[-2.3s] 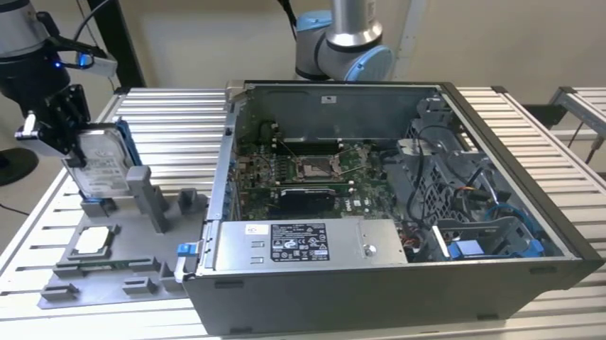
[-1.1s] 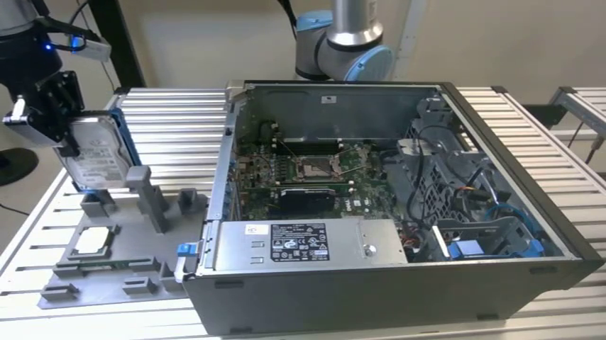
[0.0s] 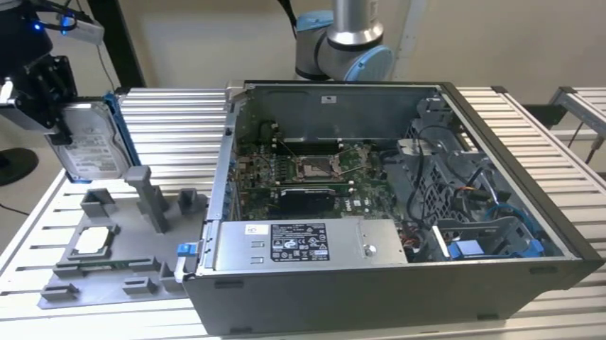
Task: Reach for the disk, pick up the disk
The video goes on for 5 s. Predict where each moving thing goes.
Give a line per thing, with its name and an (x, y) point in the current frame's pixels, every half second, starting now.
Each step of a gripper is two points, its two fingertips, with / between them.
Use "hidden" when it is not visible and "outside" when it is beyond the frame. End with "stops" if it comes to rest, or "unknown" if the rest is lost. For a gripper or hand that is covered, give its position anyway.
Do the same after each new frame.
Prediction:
hard disk in blue caddy: (93, 140) (91, 137) (89, 134) (87, 130) (86, 127) (83, 123) (82, 120) (80, 117) (78, 113) (76, 110) (73, 106)
robot gripper: (62, 143)/(67, 134) (60, 139)/(65, 131) (58, 136)/(63, 127) (55, 132)/(61, 124) (53, 129)/(59, 121) (51, 126)/(57, 117) (49, 122)/(54, 114) (46, 119)/(52, 110) (44, 115)/(50, 107) (42, 111)/(47, 104) (39, 108)/(45, 100)

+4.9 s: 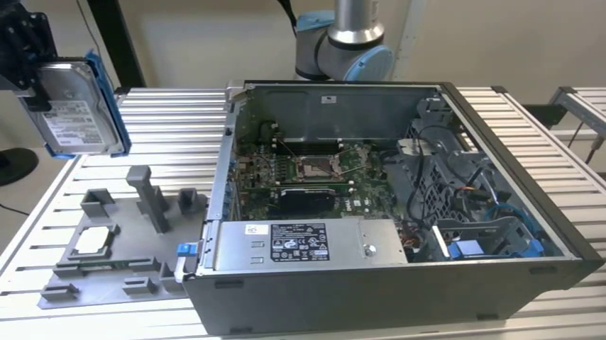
hard disk in blue caddy: (74, 107) (71, 103) (69, 99) (67, 95) (65, 90) (62, 84) (59, 78) (56, 71) (54, 66) (51, 61) (50, 59)
robot gripper: (40, 109)/(45, 101) (37, 105)/(43, 97) (34, 101)/(40, 93) (32, 97)/(38, 90) (29, 91)/(35, 84) (25, 85)/(31, 78) (21, 79)/(27, 71) (16, 73)/(24, 66) (13, 68)/(20, 60) (9, 63)/(17, 55) (8, 60)/(15, 53)

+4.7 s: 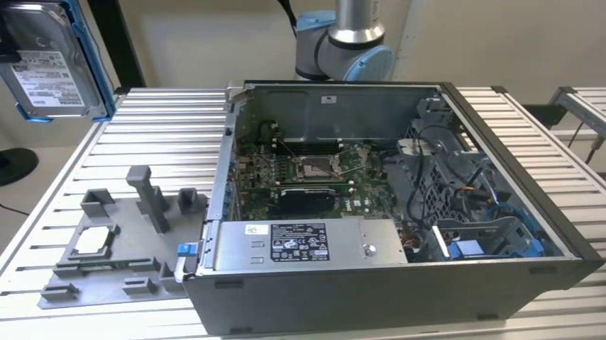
hard disk in blue caddy: (50, 59) (51, 59) (53, 59) (61, 59) (71, 59) (83, 59) (94, 59) (105, 59) (116, 59) (127, 59) (139, 59)
robot gripper: (8, 60)/(15, 53) (8, 60)/(16, 53) (11, 60)/(18, 53) (21, 60)/(28, 53) (33, 60)/(41, 53) (46, 60)/(54, 53) (60, 60)/(67, 53) (72, 60)/(78, 53) (84, 60)/(90, 53) (97, 60)/(102, 53) (110, 60)/(115, 53)

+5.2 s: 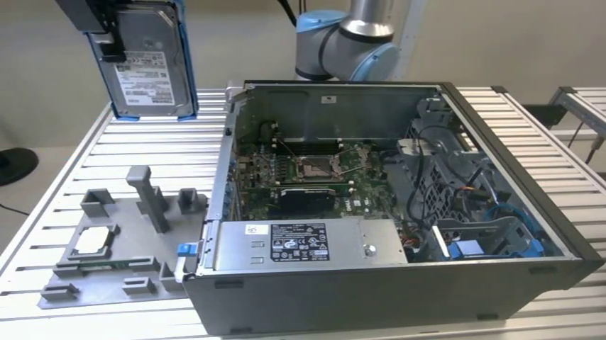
hard disk in blue caddy: (144, 59) (155, 59) (165, 59) (176, 59) (190, 59) (203, 59) (215, 59) (225, 59) (234, 59) (243, 59) (250, 59)
robot gripper: (115, 60)/(119, 53) (128, 60)/(132, 53) (140, 60)/(144, 53) (151, 60)/(155, 53) (167, 60)/(171, 53) (181, 60)/(185, 53) (193, 60)/(196, 53) (205, 60)/(207, 53) (215, 60)/(217, 53) (223, 60)/(225, 53) (230, 60)/(232, 53)

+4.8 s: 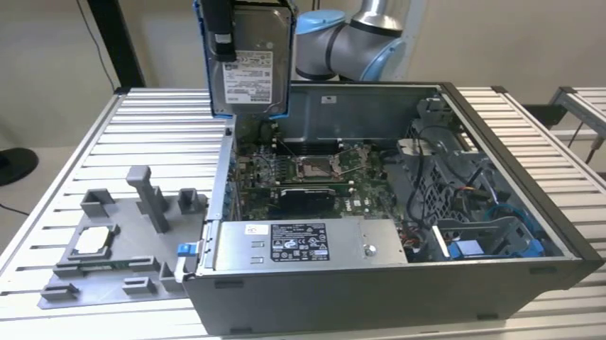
hard disk in blue caddy: (246, 59) (255, 59) (263, 59) (270, 59) (281, 59) (294, 59) (302, 59) (312, 59) (323, 59) (333, 59) (344, 59)
robot gripper: (226, 60)/(228, 53) (235, 60)/(237, 53) (242, 60)/(244, 53) (249, 60)/(251, 53) (261, 60)/(262, 53) (273, 60)/(274, 53) (282, 60)/(282, 53) (291, 60)/(291, 53) (303, 60)/(302, 53) (314, 60)/(313, 53) (326, 60)/(325, 53)

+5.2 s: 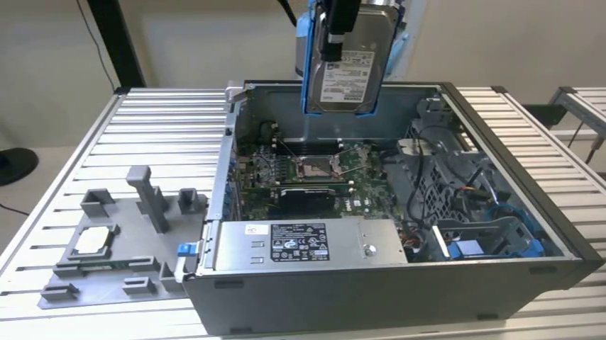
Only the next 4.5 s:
hard disk in blue caddy: (348, 59) (356, 59) (361, 59) (366, 59) (374, 59) (380, 59) (391, 59) (399, 59) (405, 59) (411, 59)
robot gripper: (330, 60)/(329, 53) (338, 60)/(337, 53) (344, 60)/(343, 53) (349, 60)/(348, 53) (356, 60)/(355, 53) (363, 60)/(361, 53) (375, 60)/(373, 53) (383, 60)/(381, 53) (390, 60)/(387, 53) (396, 60)/(393, 53)

